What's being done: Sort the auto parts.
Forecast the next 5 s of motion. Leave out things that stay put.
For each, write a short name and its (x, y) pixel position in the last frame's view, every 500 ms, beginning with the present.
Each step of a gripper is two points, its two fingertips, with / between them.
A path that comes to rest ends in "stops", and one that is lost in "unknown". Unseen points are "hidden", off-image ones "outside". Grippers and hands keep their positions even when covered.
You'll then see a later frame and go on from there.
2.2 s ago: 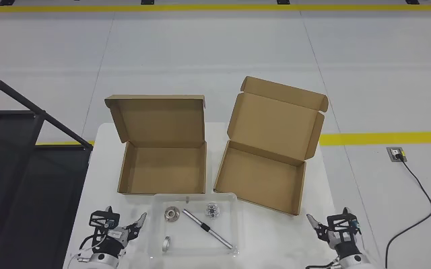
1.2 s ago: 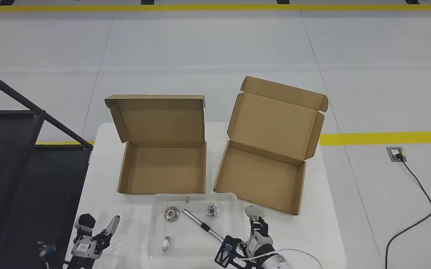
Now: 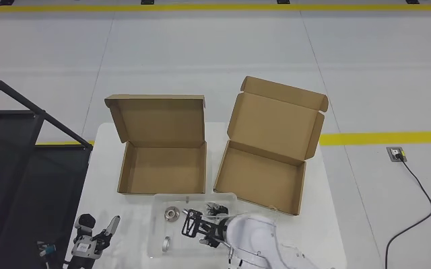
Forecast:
silver cylindrical coupling: (212, 210) (212, 210) (212, 210) (212, 210) (216, 198) (231, 165) (238, 150) (242, 149) (243, 158) (243, 163) (244, 162)
robot's right gripper: (201, 247)/(213, 203) (205, 241)/(219, 201) (201, 234)/(217, 198) (203, 221)/(211, 206) (208, 213)/(217, 194) (229, 159)/(241, 145) (223, 163)/(235, 148) (253, 154)/(258, 142) (232, 167)/(240, 155) (237, 167)/(247, 156) (223, 176)/(245, 148)

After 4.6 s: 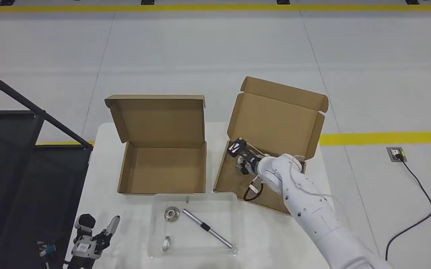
metal rod with black band: (208, 229) (208, 229) (208, 229) (208, 229) (208, 229) (208, 229) (214, 203) (228, 178) (270, 159) (278, 156) (263, 165)
robot's right gripper: (235, 168)/(248, 155) (220, 186)/(241, 155) (193, 242)/(210, 198) (196, 234)/(206, 213) (199, 234)/(207, 217) (202, 226)/(202, 225) (196, 213)/(196, 213) (223, 173)/(224, 172) (289, 148)/(289, 147) (247, 166)/(247, 165) (242, 165)/(242, 165)

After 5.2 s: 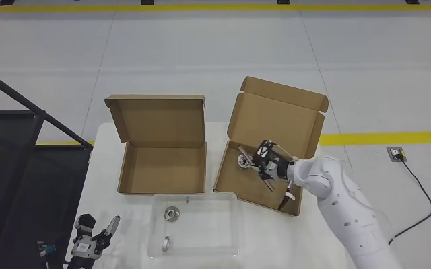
metal rod with black band: (257, 168) (268, 177) (274, 181) stops
robot's left gripper: (83, 216)/(118, 218) (83, 216)/(118, 218) (83, 216)/(118, 218) (83, 216)/(118, 218) (83, 216)/(118, 218) (83, 216)/(118, 218) (83, 216)/(118, 218) (84, 216)/(120, 216) (98, 218)/(134, 219) (102, 216)/(138, 219) (102, 216)/(137, 218)
robot's right gripper: (251, 167)/(251, 166) (268, 177)/(269, 177) (268, 179)/(269, 178) (253, 181)/(271, 163) (210, 228)/(223, 183) (170, 240)/(182, 197) (159, 245)/(169, 201) (162, 243)/(173, 201) (163, 226)/(168, 207) stops

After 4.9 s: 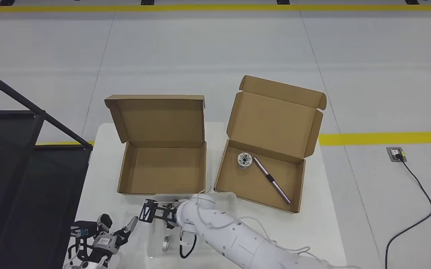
round metal flange: (172, 214) (172, 213) (172, 212) (172, 211) (171, 199) (215, 173) (229, 167) (230, 167) (226, 167) (207, 167) (188, 166)
robot's right gripper: (163, 225)/(168, 207) (167, 215)/(168, 211) (161, 211)/(162, 207) (167, 211)/(169, 206) (165, 203)/(167, 198) (215, 174)/(216, 168) (235, 168)/(235, 162) (235, 168)/(235, 162) (235, 168)/(235, 162) (232, 168)/(233, 161) (189, 167)/(191, 161)

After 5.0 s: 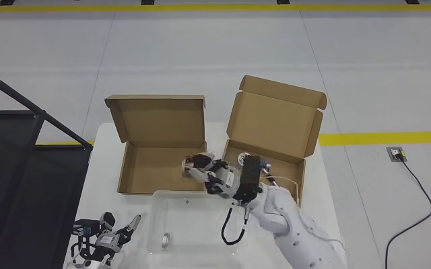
round metal flange: (188, 166) (187, 169) (186, 171) (185, 174) hidden hidden hidden hidden (189, 175) stops
robot's right gripper: (189, 167)/(191, 161) (157, 160)/(160, 156) (160, 160)/(163, 156) (172, 170)/(175, 167) (180, 175)/(184, 171) (162, 182)/(182, 157) (140, 203)/(152, 163) (158, 247)/(158, 199) (168, 243)/(174, 196) (175, 252)/(168, 209) (174, 255)/(161, 215)

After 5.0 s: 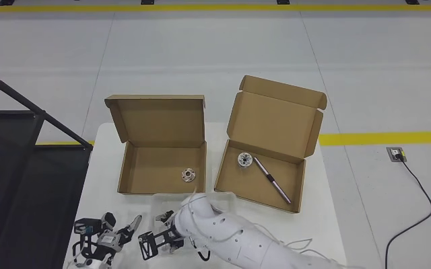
silver bearing ring: (165, 241) (165, 241) (164, 241) (164, 239) (165, 232) (165, 224) (162, 214) (169, 203) (186, 174) (185, 148) (167, 136)
robot's right gripper: (174, 255)/(161, 215) (170, 255)/(159, 220) (168, 248)/(162, 229) (166, 241)/(164, 234) (167, 232)/(167, 231) (168, 224)/(168, 223) (164, 209)/(163, 208) (173, 199)/(173, 199) (196, 165)/(196, 164) (189, 144)/(189, 143) (171, 138)/(171, 137)

